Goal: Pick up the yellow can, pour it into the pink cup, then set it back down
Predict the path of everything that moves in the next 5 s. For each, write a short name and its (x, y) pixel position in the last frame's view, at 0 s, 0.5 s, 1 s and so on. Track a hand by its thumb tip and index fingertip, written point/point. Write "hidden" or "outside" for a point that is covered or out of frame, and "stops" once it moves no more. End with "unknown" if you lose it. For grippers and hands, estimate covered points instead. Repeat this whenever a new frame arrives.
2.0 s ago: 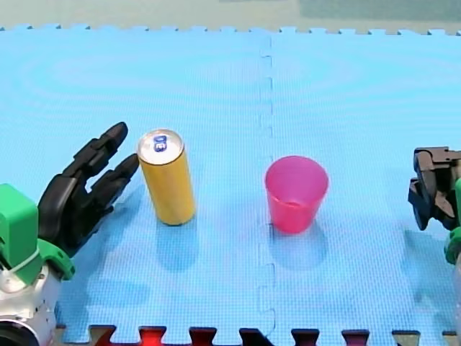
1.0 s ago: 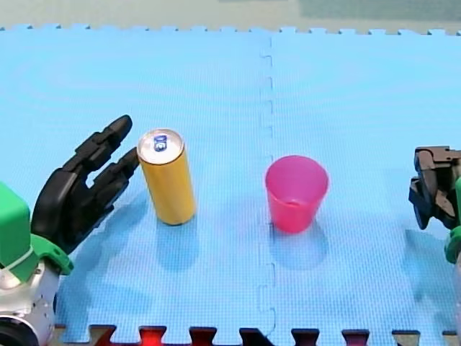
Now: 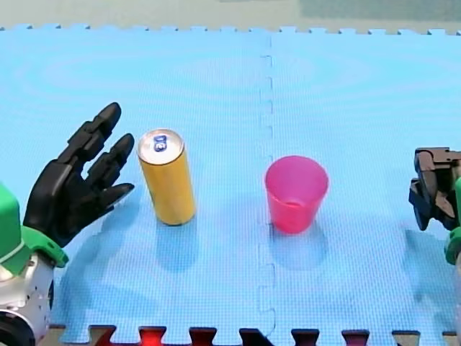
yellow can: (167, 178) (167, 178) (167, 178) (167, 178) (168, 178) (171, 176) (177, 172) (179, 158) (175, 141) (175, 129) (212, 101)
left robot hand: (133, 186)/(117, 105) (152, 199)/(138, 115) (159, 206)/(150, 124) (159, 204)/(158, 126) (163, 204)/(168, 128) (182, 204)/(179, 128) (203, 189)/(188, 128) (204, 175)/(186, 123) (200, 158)/(182, 108) (202, 151)/(188, 101) (238, 134)/(228, 72)

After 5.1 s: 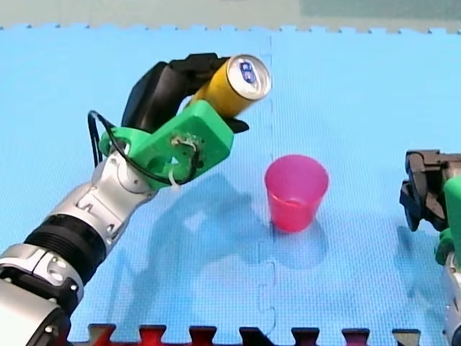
yellow can: (224, 92) (246, 86) (257, 88) (259, 86) (254, 85) (251, 84) (252, 91) (248, 97) (248, 102) stops
left robot hand: (249, 128)/(240, 62) (262, 126)/(265, 55) (262, 123)/(277, 51) (258, 119)/(280, 48) (254, 118)/(278, 48) (251, 118)/(276, 48) (249, 124)/(278, 59) (241, 130)/(271, 72) (238, 133)/(271, 79) stops

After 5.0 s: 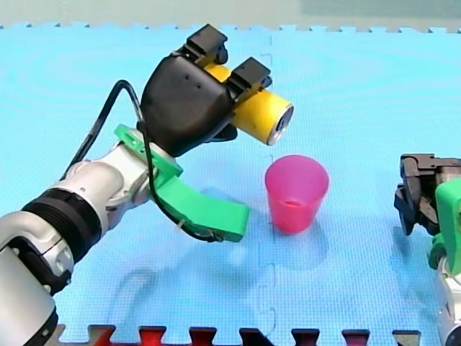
yellow can: (248, 104) (248, 104) (236, 91) (203, 93) (188, 115) (176, 140) (167, 151) (171, 158) (186, 177) (187, 187) (181, 187)
left robot hand: (236, 133)/(270, 81) (235, 134)/(271, 83) (240, 124)/(260, 61) (225, 125)/(214, 48) (211, 141)/(193, 78) (198, 158)/(174, 111) (187, 166)/(162, 124) (192, 173)/(168, 132) (208, 197)/(189, 151) (210, 208)/(192, 157) (203, 207)/(181, 157)
right robot hand: (408, 234)/(406, 178) (408, 234)/(406, 178) (407, 234)/(405, 178) (409, 232)/(406, 176) (410, 232)/(408, 176) (411, 233)/(408, 177) (417, 232)/(415, 176) (418, 234)/(416, 177) (418, 234)/(416, 178) (421, 236)/(419, 180) (424, 235)/(422, 179)

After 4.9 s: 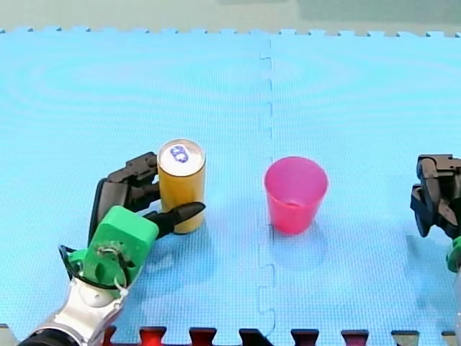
left robot hand: (205, 206)/(183, 156) (197, 209)/(171, 160) (200, 213)/(176, 161) (202, 221)/(155, 159) (200, 219)/(149, 152) (189, 207)/(148, 142) (157, 209)/(125, 146) (147, 217)/(122, 148) (140, 229)/(129, 156) (133, 222)/(122, 152) (131, 216)/(120, 149)
right robot hand: (424, 236)/(422, 180) (425, 233)/(424, 177) (425, 233)/(424, 177) (424, 234)/(423, 177) (425, 233)/(424, 177) (426, 233)/(424, 177) (427, 231)/(425, 175) (425, 230)/(423, 174) (424, 229)/(422, 173) (422, 226)/(419, 169) (412, 213)/(410, 155)

